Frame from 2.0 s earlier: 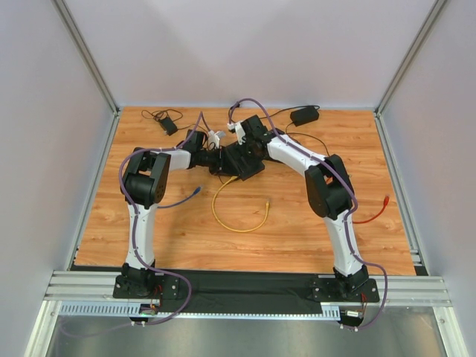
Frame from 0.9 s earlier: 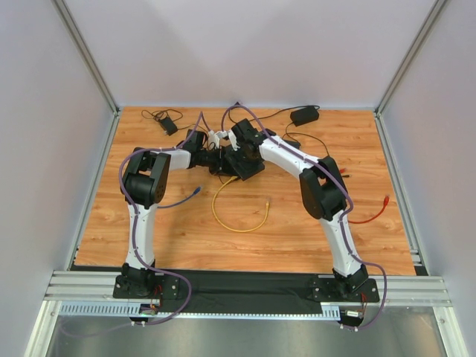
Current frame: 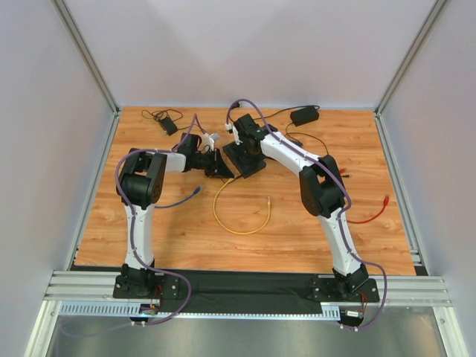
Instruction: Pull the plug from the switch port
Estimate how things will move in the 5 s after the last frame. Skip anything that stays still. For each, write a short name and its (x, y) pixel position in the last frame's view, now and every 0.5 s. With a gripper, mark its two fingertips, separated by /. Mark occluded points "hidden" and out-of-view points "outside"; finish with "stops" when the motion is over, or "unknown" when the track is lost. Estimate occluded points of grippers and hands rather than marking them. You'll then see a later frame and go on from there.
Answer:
yellow ethernet cable: (239, 210) (239, 208) (230, 203) (198, 217) (168, 204) (162, 196) (160, 195) stops
robot's left gripper: (233, 177)/(233, 177) (228, 171)/(229, 171) (215, 165)/(216, 165) (175, 182)/(175, 182) (137, 166)/(138, 166) (132, 154)/(133, 154) (138, 137)/(151, 134) (184, 150)/(195, 147) (216, 155)/(226, 156) (233, 162)/(238, 163) (239, 167)/(243, 171)
robot's right gripper: (244, 171)/(257, 163) (244, 170)/(257, 162) (243, 167)/(256, 160) (241, 167)/(254, 160) (238, 168)/(250, 161) (238, 168)/(250, 161) (237, 168)/(249, 161) (235, 166)/(248, 159) (236, 163)/(250, 157) (242, 161)/(257, 156) (242, 161)/(257, 157)

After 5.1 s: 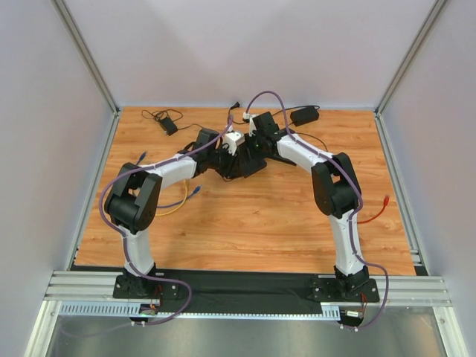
robot's left gripper: (238, 171)/(243, 175) (238, 175)/(243, 179) (237, 174)/(242, 177) (238, 173)/(243, 177) (230, 178)/(237, 182) (234, 174)/(240, 178) (239, 179)/(239, 179) stops
robot's right gripper: (242, 161)/(257, 157) (242, 162)/(256, 158) (242, 161)/(257, 157) (243, 161)/(257, 157) (246, 158)/(260, 156) (250, 161)/(264, 159) (250, 162)/(264, 160) (249, 169)/(256, 167) (247, 165)/(256, 164) (249, 171)/(257, 174) (244, 174)/(251, 177)

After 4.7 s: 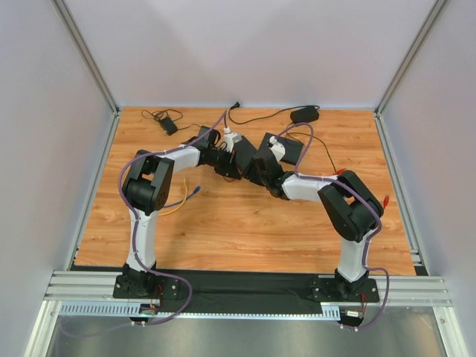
black network switch with yellow ports: (245, 157) (245, 157) (243, 154) (241, 151) stops
thin black power adapter cord: (210, 150) (210, 150) (207, 150) (205, 150) (203, 150) (185, 141) (177, 139) (184, 147) stops
robot's left gripper: (240, 178)/(240, 178) (240, 178)/(240, 178) (238, 176)/(238, 176) (230, 174)/(230, 174) (224, 176)/(224, 176) (208, 146)/(208, 146) (161, 162)/(161, 162) (167, 147)/(182, 143) (221, 123)/(233, 122) (223, 131)/(233, 129) (222, 143)/(225, 142)
robot's right gripper: (244, 171)/(252, 175) (242, 172)/(249, 175) (242, 169)/(248, 173) (237, 168)/(242, 172) (241, 164)/(248, 168) (234, 163)/(245, 168) (235, 163)/(248, 166) (247, 157)/(262, 162) (245, 154)/(259, 161) stops

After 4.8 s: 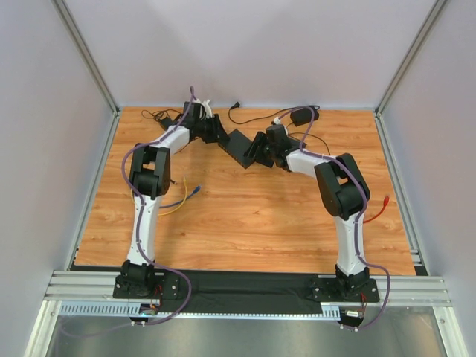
black network switch with yellow ports: (239, 148) (235, 151) (230, 155) stops
plain black network switch: (283, 147) (283, 147) (283, 147) (283, 147) (283, 147) (287, 147) (295, 147) stops
robot's left gripper: (224, 141)/(230, 139) (213, 155)/(214, 154) (207, 158)/(214, 156) (202, 148)/(211, 146) (204, 149)/(212, 147) (206, 148)/(213, 146) (206, 148)/(213, 147) (206, 145)/(217, 144) (204, 196)/(217, 197) (200, 216)/(210, 218) (206, 223)/(212, 225)
robot's right gripper: (245, 155)/(256, 160) (243, 152)/(253, 155) (237, 149)/(251, 151) (243, 132)/(251, 133) (257, 141)/(259, 142) (263, 145)/(265, 145) (274, 162)/(277, 162) (268, 154)/(281, 156) (287, 195)/(311, 200) (296, 215)/(319, 223) (294, 226)/(309, 237)

